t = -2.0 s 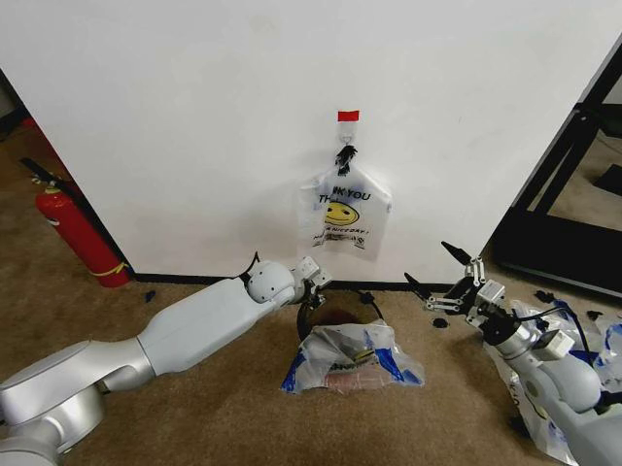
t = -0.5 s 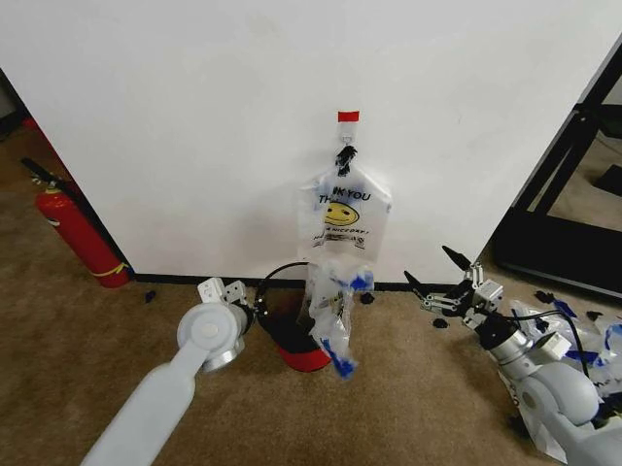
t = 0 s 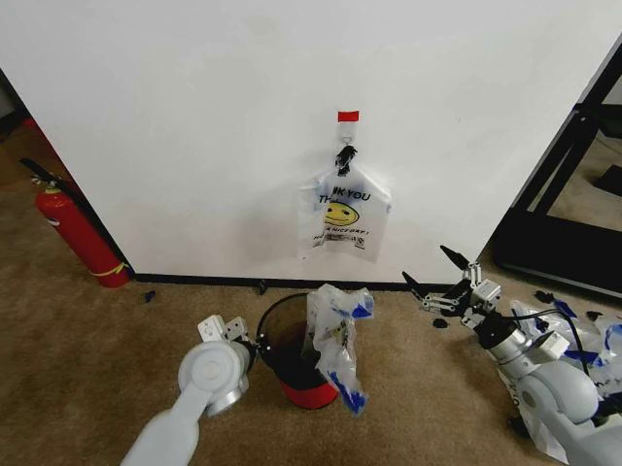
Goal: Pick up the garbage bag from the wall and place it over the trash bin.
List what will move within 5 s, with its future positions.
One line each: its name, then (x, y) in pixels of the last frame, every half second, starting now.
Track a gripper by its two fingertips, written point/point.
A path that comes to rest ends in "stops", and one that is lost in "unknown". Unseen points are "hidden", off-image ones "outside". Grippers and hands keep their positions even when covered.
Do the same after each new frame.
clear plastic bag with blue handles: (337, 340) (341, 349) (343, 361) (343, 361) (343, 361) (343, 361) (343, 361) (343, 361) (342, 356) (340, 345) (340, 342)
black mesh trash bin with red base: (301, 350) (302, 356) (308, 361) stops
robot's left gripper: (264, 344)/(265, 343) (265, 351)/(267, 350) (250, 349)/(269, 340) (256, 293)/(296, 306) (319, 312)/(352, 341) (323, 325)/(352, 355) (324, 327)/(354, 358) (323, 317)/(350, 346) (311, 289)/(339, 312) (285, 285)/(313, 305) (279, 290)/(307, 310)
robot's right gripper: (441, 248)/(409, 273) (437, 249)/(405, 275) (435, 251)/(403, 277) (469, 227)/(432, 246) (496, 234)/(457, 252) (488, 239)/(450, 256) (482, 246)/(445, 263) (479, 247)/(442, 265) (443, 274)/(415, 299) (412, 315)/(389, 336) (384, 321)/(361, 330)

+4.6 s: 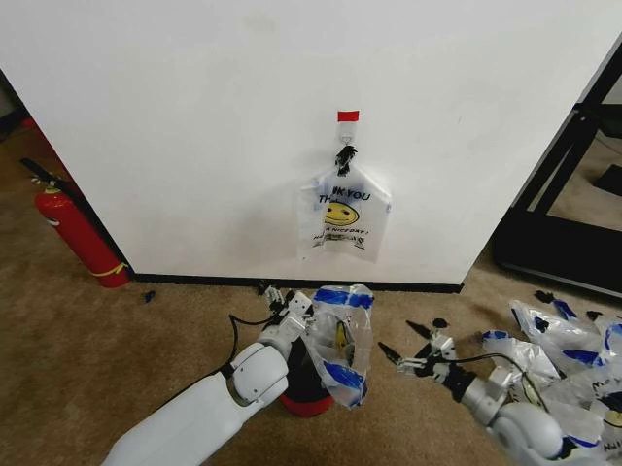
clear plastic bag with blue handles: (339, 343) (340, 342) (340, 341) (340, 338) (341, 336) (343, 334) (350, 329) (357, 324) (363, 318) (359, 320) (357, 325)
black mesh trash bin with red base: (308, 361) (308, 361) (308, 361) (310, 361) (312, 361) (314, 361) (319, 350) (324, 339) (328, 327) (325, 329) (323, 336)
robot's left gripper: (281, 285)/(309, 305) (283, 292)/(310, 313) (290, 295)/(318, 316) (277, 291)/(305, 311) (281, 293)/(309, 313) (280, 295)/(309, 316) (285, 305)/(316, 327) (288, 275)/(326, 301) (346, 288)/(375, 325) (336, 285)/(357, 312) (337, 278)/(344, 287)
robot's right gripper: (404, 323)/(381, 342) (383, 319)/(358, 326) (377, 319)/(349, 327) (368, 323)/(340, 332) (364, 332)/(340, 340) (353, 338)/(344, 340) (340, 327)/(340, 327) (360, 313)/(359, 313) (368, 309)/(368, 309) (364, 309)/(364, 309) (361, 313)/(361, 313)

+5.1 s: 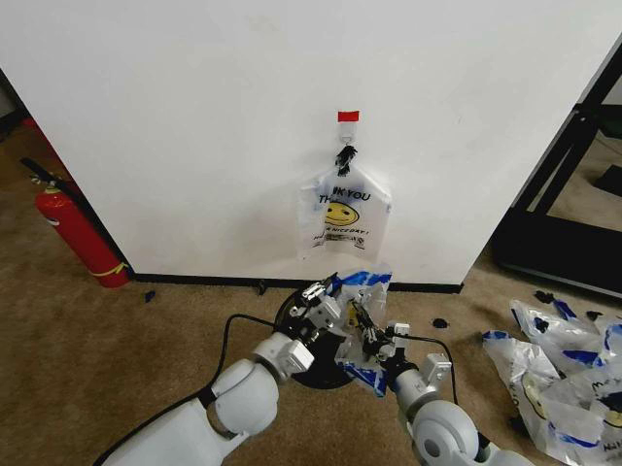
clear plastic bag with blue handles: (357, 326) (350, 326) (343, 325) (339, 324) (343, 320) (344, 317) (341, 323) (337, 332) (333, 341) stops
black mesh trash bin with red base: (323, 337) (323, 346) (323, 356) (322, 364) (329, 352) (332, 342) (330, 350) (327, 365) (325, 380) (327, 380) (331, 372)
robot's left gripper: (335, 276)/(339, 280) (310, 266)/(311, 266) (291, 267)/(291, 267) (289, 272)/(289, 272) (294, 274)/(296, 277) (301, 263)/(311, 287) (328, 272)/(328, 308) (320, 247)/(320, 282) (311, 262)/(311, 298) (309, 271)/(310, 308) (307, 262)/(309, 300)
robot's right gripper: (360, 314)/(360, 314) (358, 316)/(358, 316) (359, 314)/(359, 314) (357, 321)/(356, 321) (363, 311)/(363, 311) (367, 307)/(367, 307) (358, 308)/(358, 308) (353, 319)/(352, 320) (348, 332)/(348, 333) (354, 320)/(353, 320) (354, 323)/(354, 323)

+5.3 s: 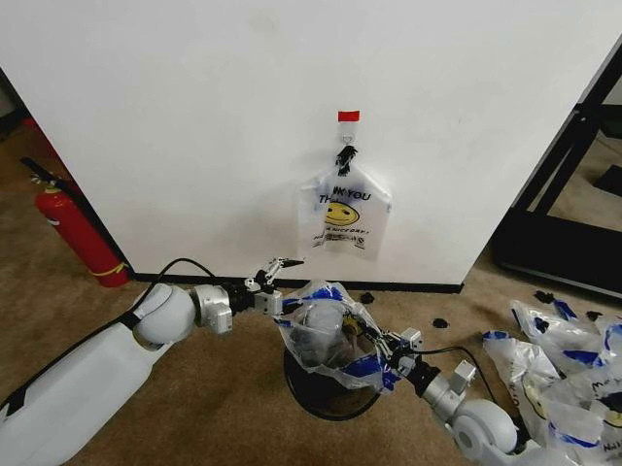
clear plastic bag with blue handles: (334, 337) (337, 331) (342, 320) (363, 299) (358, 294) (352, 290) (347, 288) (350, 284) (361, 275) (369, 262) (367, 257)
black mesh trash bin with red base: (334, 367) (336, 360) (330, 345) (350, 317) (344, 311) (338, 307) (334, 307) (337, 304) (347, 290) (353, 270) (352, 264)
robot's left gripper: (300, 264)/(301, 302) (314, 277)/(312, 318) (296, 237)/(327, 272) (294, 328)/(335, 339) (333, 327)/(364, 342) (349, 329)/(380, 345) (359, 327)/(381, 338) (368, 331)/(369, 331) (355, 330)/(355, 330) (347, 337)/(347, 337) (323, 321)/(323, 321)
robot's right gripper: (362, 322)/(362, 322) (364, 318)/(364, 318) (369, 318)/(369, 318) (392, 306)/(392, 306) (385, 305)/(385, 304) (378, 297)/(377, 297) (374, 296)/(374, 296) (375, 296)/(375, 295) (387, 286)/(387, 286) (394, 273)/(393, 273) (392, 271)/(392, 270)

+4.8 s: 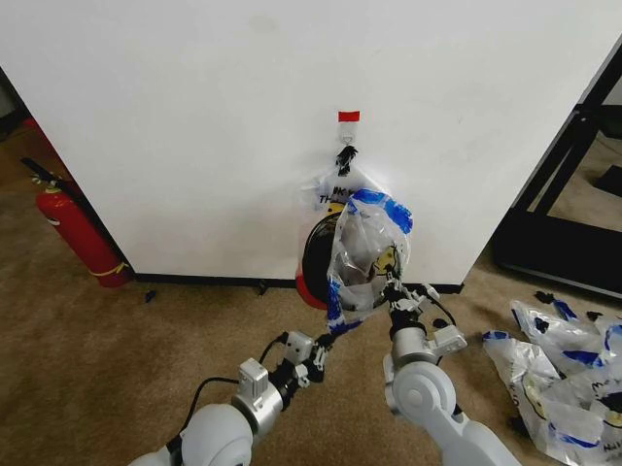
clear plastic bag with blue handles: (367, 255) (367, 260) (366, 262) (365, 257) (352, 267) (339, 277) (336, 276) (337, 275) (334, 276) stops
black mesh trash bin with red base: (350, 261) (356, 269) (355, 272) (356, 266) (341, 277) (326, 285) (324, 285) (329, 283) (329, 285) (326, 292) (330, 292)
robot's left gripper: (337, 337)/(337, 337) (312, 314)/(313, 314) (309, 319)/(309, 320) (303, 319)/(320, 337) (288, 272)/(324, 299) (285, 278)/(311, 292) (298, 285)/(305, 289) (293, 279)/(293, 279) (278, 274)/(278, 274) (276, 275)/(276, 275) (277, 281)/(283, 286)
robot's right gripper: (392, 266)/(392, 266) (395, 275)/(395, 275) (395, 274)/(395, 274) (394, 266)/(393, 265) (379, 271)/(378, 271) (368, 274)/(368, 274) (367, 274)/(366, 274) (370, 275)/(370, 274) (376, 274)/(375, 274) (366, 280)/(366, 280) (370, 279)/(369, 279)

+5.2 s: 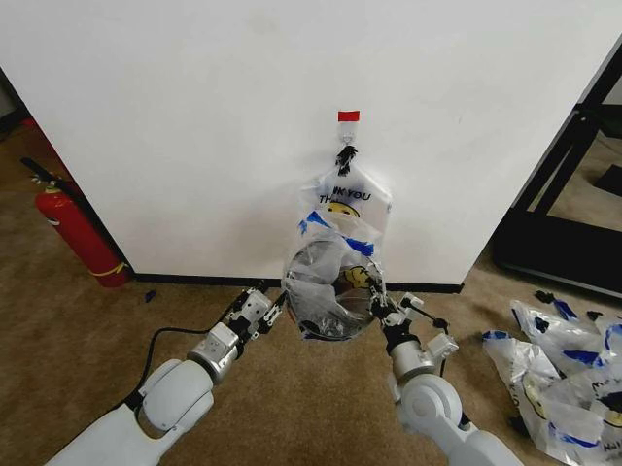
clear plastic bag with blue handles: (332, 276) (328, 293) (296, 327) (295, 344) (299, 362) (304, 374) (310, 351) (322, 321) (326, 306) stops
black mesh trash bin with red base: (332, 290) (326, 305) (296, 343) (298, 366) (305, 383) (307, 395) (310, 368) (320, 331) (324, 320) stops
robot's left gripper: (272, 283)/(285, 293) (274, 248)/(305, 277) (285, 240)/(307, 275) (276, 240)/(294, 276) (284, 259)/(295, 296) (276, 262)/(285, 297) (280, 254)/(290, 292) (249, 238)/(282, 258) (263, 283)/(297, 298) (263, 291)/(293, 305) (275, 298)/(288, 303)
robot's right gripper: (374, 278)/(373, 278) (365, 292)/(365, 292) (338, 311)/(338, 311) (336, 326)/(336, 326) (337, 333)/(337, 333) (337, 342)/(336, 342) (345, 324)/(345, 324) (361, 307)/(361, 307) (370, 294)/(369, 294) (365, 293)/(364, 293) (364, 293)/(364, 293)

